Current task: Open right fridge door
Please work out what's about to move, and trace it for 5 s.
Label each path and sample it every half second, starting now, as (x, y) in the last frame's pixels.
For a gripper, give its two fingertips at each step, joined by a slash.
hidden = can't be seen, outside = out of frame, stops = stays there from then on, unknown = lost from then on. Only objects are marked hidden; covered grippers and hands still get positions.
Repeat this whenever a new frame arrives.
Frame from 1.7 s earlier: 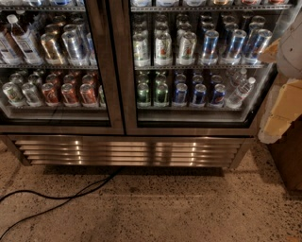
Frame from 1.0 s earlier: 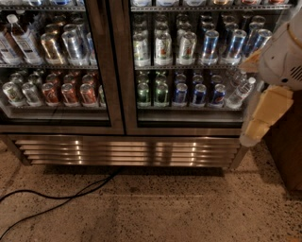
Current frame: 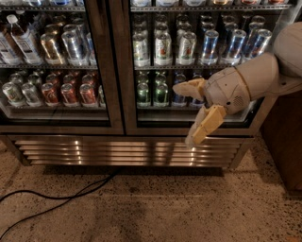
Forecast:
steel-framed glass fridge door: (202, 64) (202, 64) (202, 64) (202, 64) (202, 64) (202, 64) (202, 64) (202, 64) (202, 64) (202, 64) (226, 74)
robot gripper: (174, 88)/(188, 146) (166, 85)/(184, 143) (160, 86)/(182, 141) (157, 88)/(181, 141) (157, 87)/(177, 141) (155, 82)/(178, 138) (152, 68)/(179, 129) (153, 44)/(180, 116) (154, 21)/(181, 104) (157, 32)/(178, 107) (158, 42)/(176, 110)

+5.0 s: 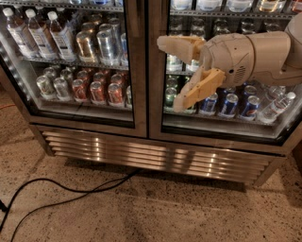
steel-framed glass fridge door: (226, 74) (227, 79) (228, 86) (228, 89) (228, 91) (228, 91) (228, 91) (228, 91) (228, 91) (228, 91) (243, 100)
robot gripper: (158, 42)/(176, 110) (159, 42)/(178, 110) (159, 42)/(176, 110) (165, 42)/(181, 109) (172, 43)/(185, 108) (198, 44)/(206, 109) (208, 45)/(216, 109) (188, 37)/(192, 101) (176, 34)/(178, 99) (176, 30)/(175, 90) (187, 24)/(176, 77)

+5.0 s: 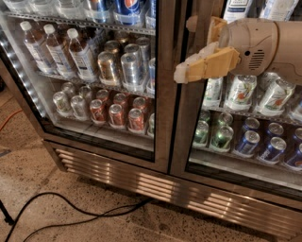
steel-framed glass fridge door: (243, 100) (242, 100) (242, 100) (242, 100) (242, 100) (239, 96) (237, 92) (196, 89) (155, 86) (129, 84) (129, 84)
robot gripper: (187, 24)/(176, 77) (186, 24)/(169, 70) (186, 24)/(165, 58) (186, 24)/(165, 46) (186, 24)/(168, 42) (178, 27)/(167, 42) (170, 31)/(167, 43) (167, 35)/(164, 44) (165, 38)/(162, 46) (160, 55)/(157, 62) (151, 97)/(148, 104)

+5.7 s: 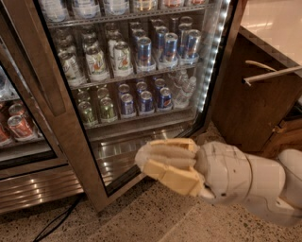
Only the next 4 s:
steel-framed glass fridge door: (130, 85) (154, 87) (177, 90) (257, 93) (255, 95) (258, 92) stops
robot gripper: (139, 154)/(136, 161) (134, 195)/(131, 201) (128, 237)/(126, 240) (128, 223)/(126, 229) (127, 181)/(126, 190) (124, 120)/(122, 130) (124, 97)/(118, 115) (125, 91)/(115, 122) (126, 86)/(112, 130)

